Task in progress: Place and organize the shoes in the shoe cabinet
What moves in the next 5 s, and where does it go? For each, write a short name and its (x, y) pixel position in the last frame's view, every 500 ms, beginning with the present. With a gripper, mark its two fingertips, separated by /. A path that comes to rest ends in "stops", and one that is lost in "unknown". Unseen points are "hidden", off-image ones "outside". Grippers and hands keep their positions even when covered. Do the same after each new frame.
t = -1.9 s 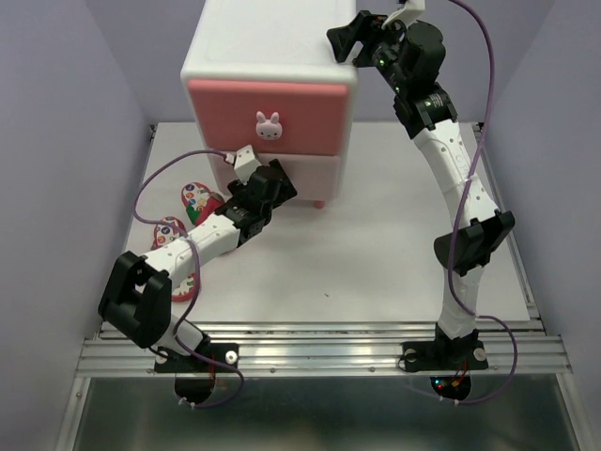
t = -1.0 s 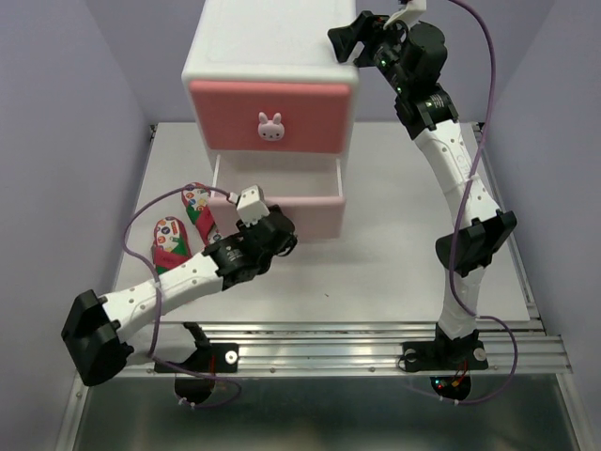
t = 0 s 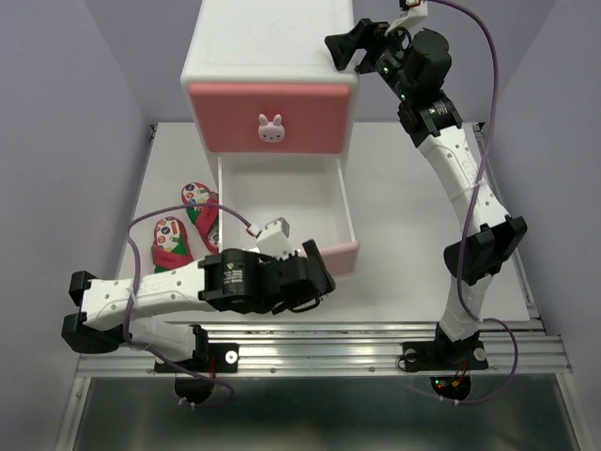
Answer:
light pink drawer: (285, 221) (285, 221) (285, 221) (283, 221) (275, 218) (269, 220) stops
red patterned sandal: (207, 217) (207, 217) (207, 217) (207, 217) (207, 217) (207, 217) (207, 217) (207, 217) (207, 217) (204, 217) (181, 206)
robot's left gripper: (297, 297)/(332, 283) (226, 194)/(257, 171) (199, 224)/(232, 206) (215, 215)/(216, 214) (210, 199)/(210, 199) (194, 194)/(215, 192) (154, 193)/(190, 172) (154, 211)/(178, 184) (177, 219)/(197, 195) (191, 228)/(201, 215) (177, 211)/(177, 211)
robot's right gripper: (325, 44)/(355, 40) (334, 47)/(365, 48) (335, 52)/(365, 53) (335, 53)/(366, 54) (335, 54)/(365, 54) (335, 54)/(365, 55) (335, 55)/(366, 55) (336, 56)/(367, 56) (340, 59)/(371, 60) (341, 59)/(373, 59) (343, 58)/(376, 58)

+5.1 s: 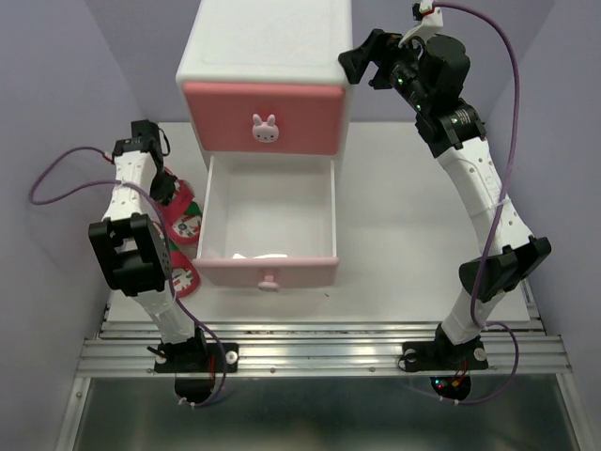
red patterned sandal: (177, 205) (142, 160) (180, 195) (188, 195) (190, 183) (231, 189) (254, 199) (273, 214) (294, 213) (302, 217) (302, 220)
robot's left gripper: (167, 203)/(167, 203) (129, 158)/(129, 158) (167, 194)/(167, 194) (179, 192)/(179, 192) (173, 178)/(173, 178) (217, 183)/(217, 183) (248, 201)/(248, 201) (267, 212)/(267, 212) (294, 210)/(294, 210) (297, 215)/(306, 207) (285, 212)/(311, 192)
robot's right gripper: (344, 58)/(376, 58) (344, 58)/(376, 58) (345, 60)/(377, 59) (344, 61)/(376, 60) (345, 62)/(377, 62) (348, 64)/(380, 63) (347, 137)/(378, 134) (353, 132)/(385, 130) (360, 128)/(393, 128) stops

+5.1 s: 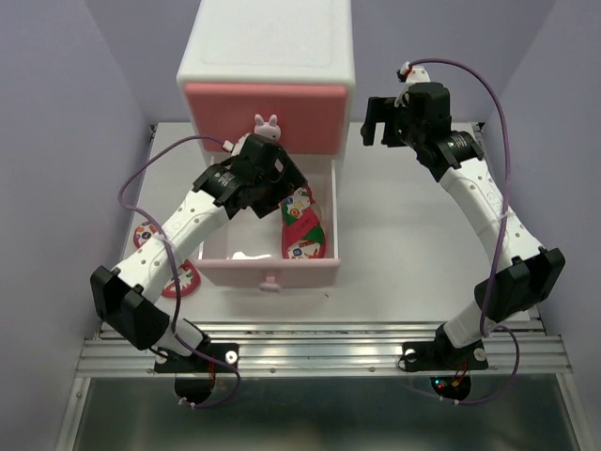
red patterned sandal: (166, 259) (166, 259) (166, 259) (166, 259) (162, 252) (159, 220) (177, 189) (226, 199) (260, 204) (255, 205) (253, 220)
robot's left gripper: (279, 204)/(306, 184) (197, 210)/(220, 179) (157, 251)/(173, 221) (157, 274)/(166, 245) (168, 256)/(168, 256) (122, 188)/(122, 188) (174, 183)/(174, 183) (241, 192)/(241, 192) (266, 198)/(266, 198) (257, 199)/(257, 199) (260, 217)/(260, 217)
robot's right gripper: (364, 128)/(398, 127) (367, 126)/(402, 124) (367, 127)/(402, 124) (367, 127)/(401, 124) (366, 128)/(400, 125) (366, 129)/(400, 126) (367, 130)/(402, 127) (370, 131)/(405, 128) stops

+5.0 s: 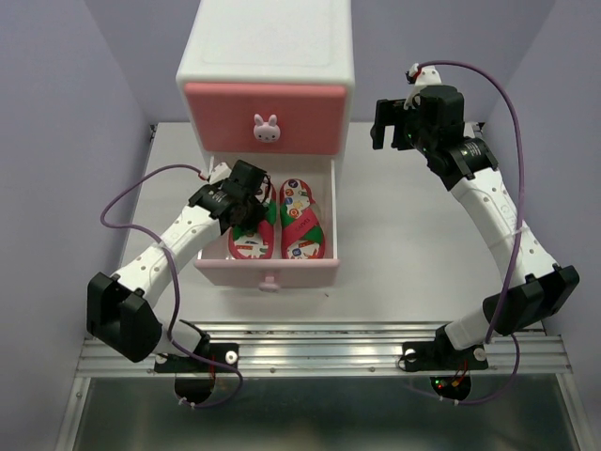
light pink drawer: (269, 221) (269, 221) (268, 221) (268, 222) (267, 221) (266, 215) (267, 203) (271, 187) (273, 186) (273, 186) (274, 171)
red patterned sandal: (302, 221) (301, 223) (301, 223) (300, 224) (300, 222) (299, 214) (297, 199) (301, 172) (301, 169) (301, 168) hidden
red patterned sandal: (253, 220) (254, 223) (253, 223) (253, 224) (252, 222) (252, 213) (252, 196) (256, 170) (258, 168) (258, 167) hidden
robot's left gripper: (260, 217)/(260, 217) (248, 216)/(270, 198) (248, 204)/(278, 185) (264, 255)/(297, 245) (269, 329)/(304, 327) (275, 297)/(308, 285) (263, 214)/(296, 201) (273, 193)/(304, 177) (264, 196)/(296, 183) (269, 217)/(298, 203) (278, 191)/(304, 172)
robot's right gripper: (374, 129)/(409, 126) (372, 86)/(410, 82) (337, 33)/(372, 26) (314, 61)/(347, 54) (314, 62)/(348, 56) (315, 64)/(349, 57) (315, 65)/(350, 57) (318, 68)/(354, 60) (318, 78)/(353, 69) (318, 79)/(352, 70) (318, 97)/(352, 89)

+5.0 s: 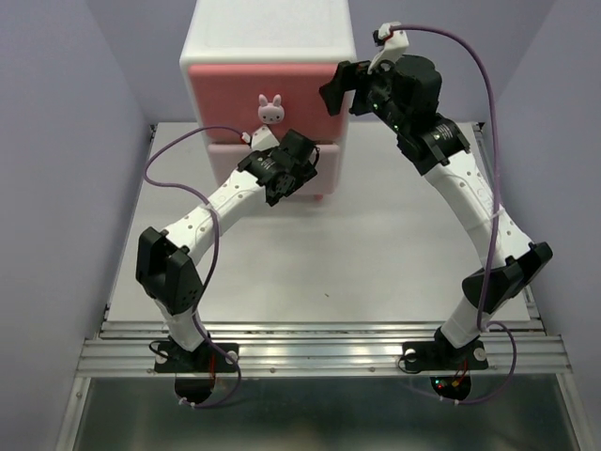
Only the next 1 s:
robot's left gripper: (278, 192)/(304, 173) (243, 195)/(271, 175) (182, 207)/(207, 180)
robot's right gripper: (319, 87)/(353, 79) (324, 109)/(359, 103) (412, 59)/(449, 71)

